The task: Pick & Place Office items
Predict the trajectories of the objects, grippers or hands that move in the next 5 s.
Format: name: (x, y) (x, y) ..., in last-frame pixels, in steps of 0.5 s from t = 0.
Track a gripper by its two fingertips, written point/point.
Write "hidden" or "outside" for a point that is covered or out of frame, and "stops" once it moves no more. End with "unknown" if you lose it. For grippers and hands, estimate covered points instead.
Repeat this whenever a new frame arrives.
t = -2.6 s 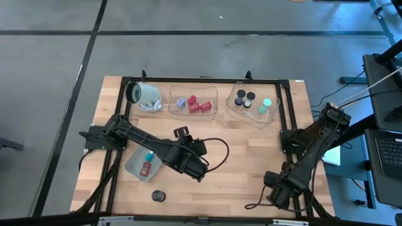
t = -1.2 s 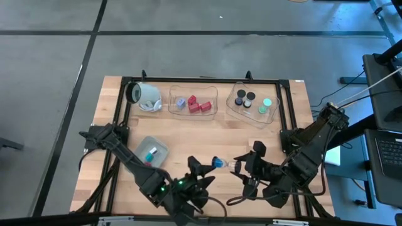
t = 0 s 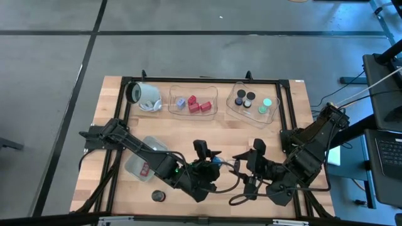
blue and clear stamp with black cap: (225, 164) (229, 150) (234, 134) (239, 117) hidden hidden hidden hidden hidden hidden hidden
robot's left gripper: (221, 151)/(223, 161) (222, 152)/(224, 162) (224, 141)/(226, 150) (232, 116)/(235, 124) (238, 98)/(239, 106) (236, 87)/(233, 93) (240, 93)/(234, 96) (241, 91)/(234, 92) (244, 94)/(237, 92) (245, 96)/(238, 93) (245, 98)/(239, 95)
robot's right gripper: (230, 170)/(233, 158) (229, 174)/(233, 158) (246, 163)/(251, 146) (253, 148)/(260, 132) stops

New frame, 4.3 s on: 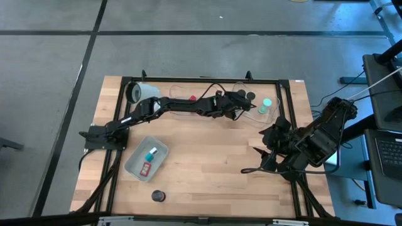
robot's left gripper: (245, 95)/(238, 93) (245, 97)/(238, 95) (246, 98)/(239, 95) (245, 96)/(238, 94) (249, 83)/(242, 83) (243, 88)/(242, 92) (253, 134)/(252, 140) (218, 179)/(216, 185) (173, 188)/(173, 195) (170, 180)/(170, 187) (153, 167)/(155, 173)

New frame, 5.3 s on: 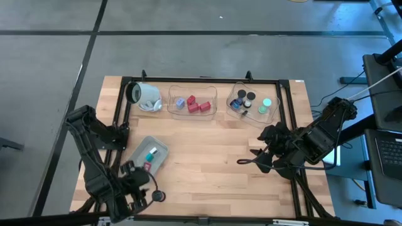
pink and clear stamp with black cap: (159, 196) (159, 196) (159, 196) (159, 196) (159, 196) (168, 188) (177, 179) (201, 156) (211, 146) (214, 146) (218, 147)
robot's left gripper: (146, 180)/(149, 189) (162, 189)/(162, 202) (158, 196)/(157, 209) (157, 190)/(156, 203) (159, 187)/(159, 202) (161, 186)/(161, 198) (173, 179)/(173, 190) (200, 150)/(204, 160) (207, 142)/(212, 153) (209, 142)/(213, 154) (213, 143)/(216, 156)
robot's right gripper: (250, 150)/(258, 139) (248, 153)/(255, 141) (247, 159)/(254, 148) (248, 163)/(254, 151) (248, 163)/(254, 151) (248, 163)/(254, 151) (248, 163)/(254, 151) (248, 163)/(253, 150) (239, 145)/(246, 132) (236, 144)/(240, 128) (224, 155)/(226, 134)

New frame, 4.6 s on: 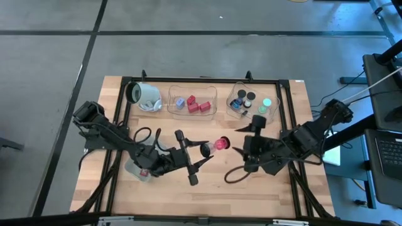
pink and clear stamp with black cap: (215, 146) (218, 147) (219, 148) (219, 148) (218, 144) (221, 127) (239, 117) hidden hidden hidden hidden
robot's left gripper: (209, 142)/(213, 154) (213, 142)/(217, 155) (214, 143)/(217, 156) (214, 143)/(217, 156) (209, 133)/(215, 149) (200, 123)/(209, 137) (197, 129)/(206, 142) (191, 133)/(200, 147) (189, 132)/(198, 145) stops
robot's right gripper: (234, 146)/(237, 130) (223, 154)/(225, 133) (223, 152)/(224, 135) (224, 150)/(224, 138) (223, 149)/(224, 137) (226, 136)/(230, 125) (247, 128)/(253, 120) (257, 124)/(263, 117) (264, 121)/(272, 115) stops

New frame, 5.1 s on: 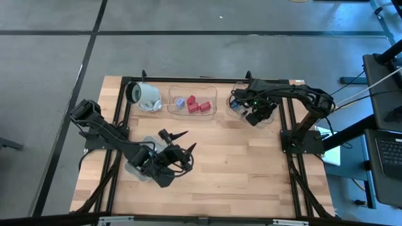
robot's left gripper: (189, 132)/(196, 143) (188, 130)/(196, 140) (184, 125)/(192, 137) (157, 112)/(163, 121) (143, 108)/(146, 113) (148, 123)/(149, 125) (153, 144)/(153, 144) (161, 152)/(161, 153) (164, 129)/(164, 129) (156, 123)/(156, 123) (157, 122)/(157, 122)
robot's right gripper: (265, 120)/(271, 114) (263, 115)/(270, 107) (256, 98)/(266, 90) (260, 105)/(269, 97) (253, 122)/(260, 113) (247, 132)/(252, 122) (246, 147)/(246, 136) stops

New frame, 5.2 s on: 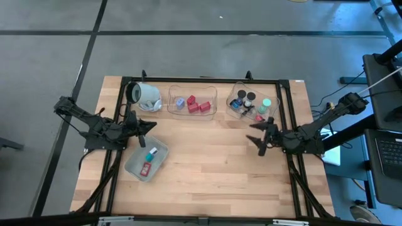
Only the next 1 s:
robot's right gripper: (246, 138)/(249, 127) (249, 127)/(254, 120) (246, 140)/(248, 131)

